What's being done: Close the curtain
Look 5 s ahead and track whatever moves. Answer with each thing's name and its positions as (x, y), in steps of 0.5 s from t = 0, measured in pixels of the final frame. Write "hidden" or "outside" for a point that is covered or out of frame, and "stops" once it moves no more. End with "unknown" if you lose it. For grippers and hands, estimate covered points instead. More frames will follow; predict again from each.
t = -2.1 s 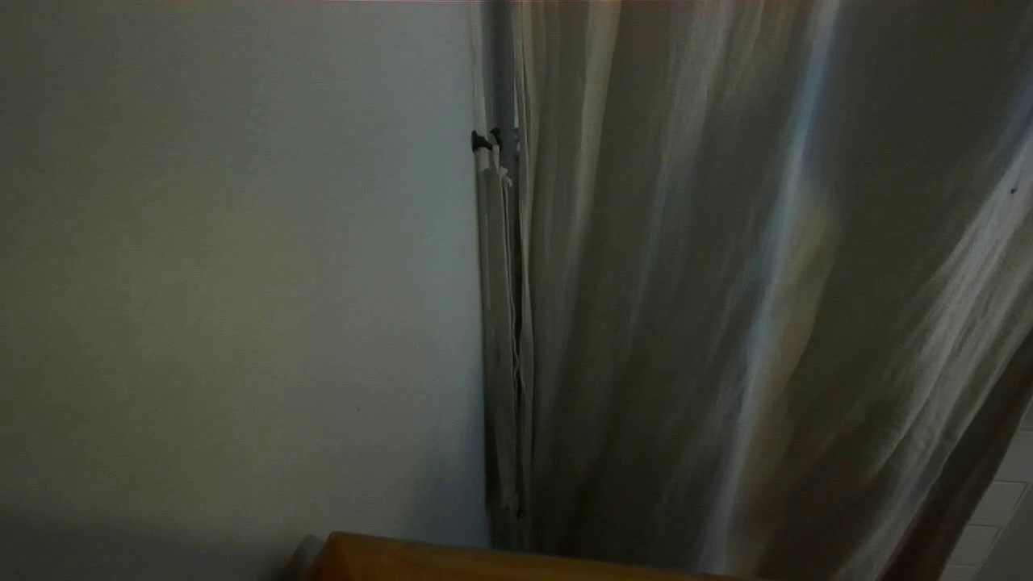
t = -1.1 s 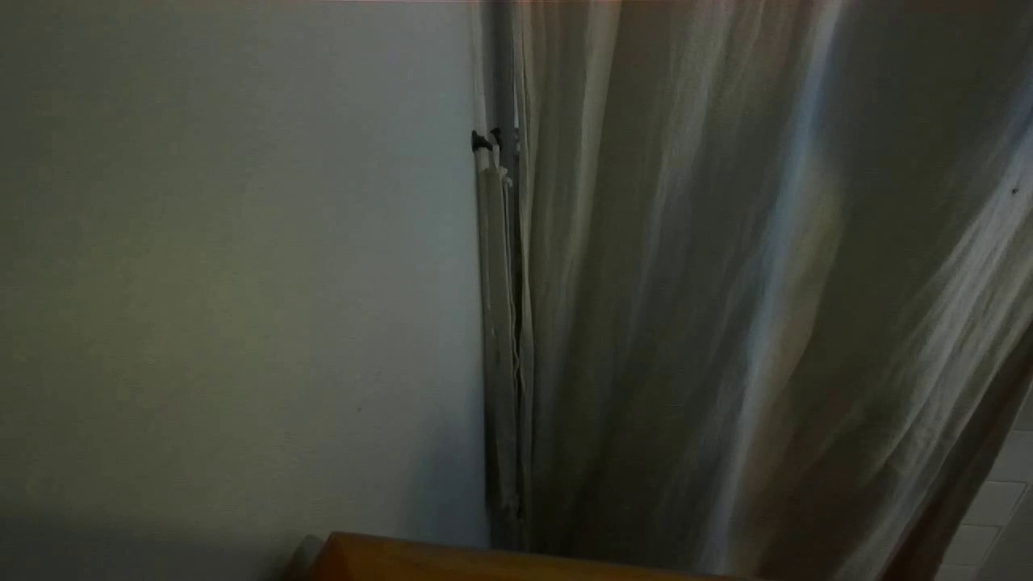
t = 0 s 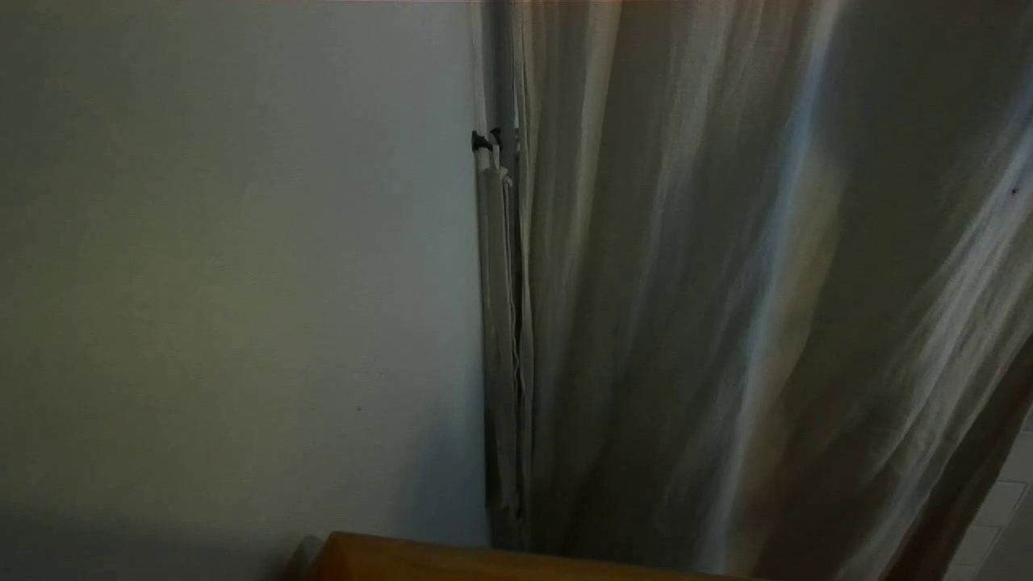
beige curtain: (772, 281) (772, 281) (772, 281) (773, 282) (774, 282) (785, 284) (802, 287) (819, 290) stops

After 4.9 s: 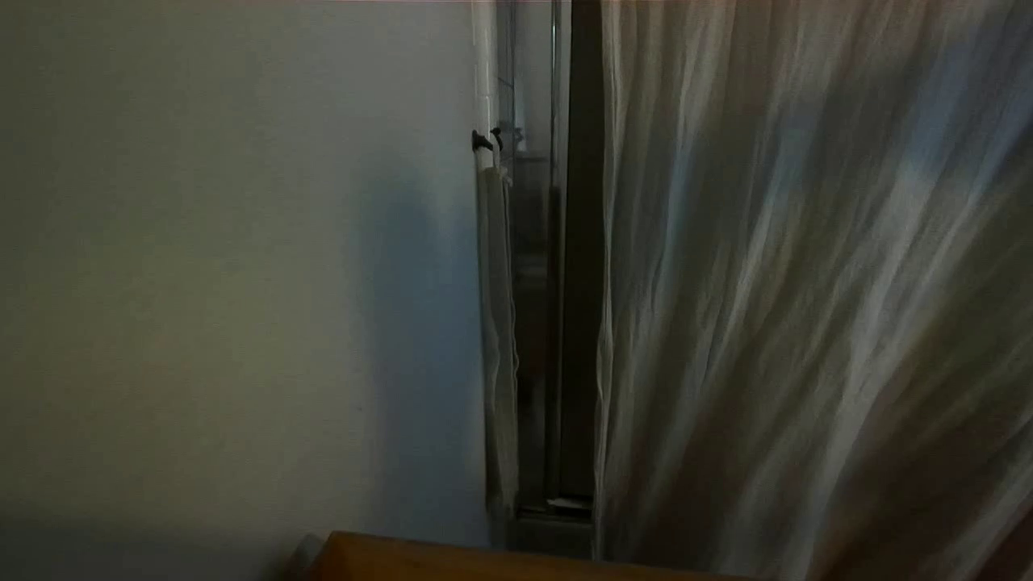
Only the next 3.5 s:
beige curtain: (817, 290) (820, 290) (802, 286) (765, 275) (769, 275) (781, 285) stops

